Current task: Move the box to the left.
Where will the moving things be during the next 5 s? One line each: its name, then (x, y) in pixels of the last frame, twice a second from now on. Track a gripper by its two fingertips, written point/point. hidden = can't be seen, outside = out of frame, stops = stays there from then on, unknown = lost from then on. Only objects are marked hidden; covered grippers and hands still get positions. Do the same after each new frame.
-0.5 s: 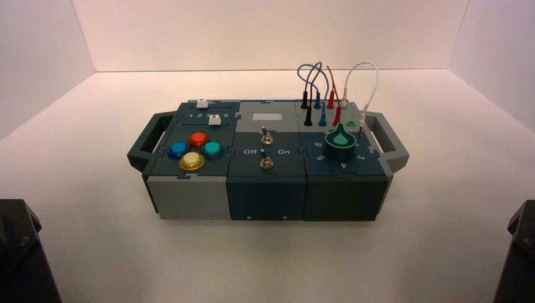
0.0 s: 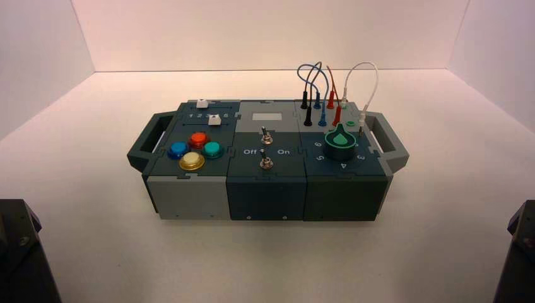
control box with buttons and wires: (267, 157) (267, 157) (267, 157) (267, 157) (267, 157) (267, 157) (256, 158) (217, 159) (175, 161) (147, 162) (147, 162)
robot's left gripper: outside outside outside outside outside outside outside outside outside outside (87, 8)/(87, 8)
robot's right gripper: outside outside (482, 43)/(483, 43) (461, 98)/(461, 98) (439, 123)/(440, 123) (426, 147)/(426, 147) (398, 151)/(398, 151) (361, 146)/(361, 146) (310, 150)/(310, 150) (288, 145)/(288, 145) (313, 118)/(314, 118)

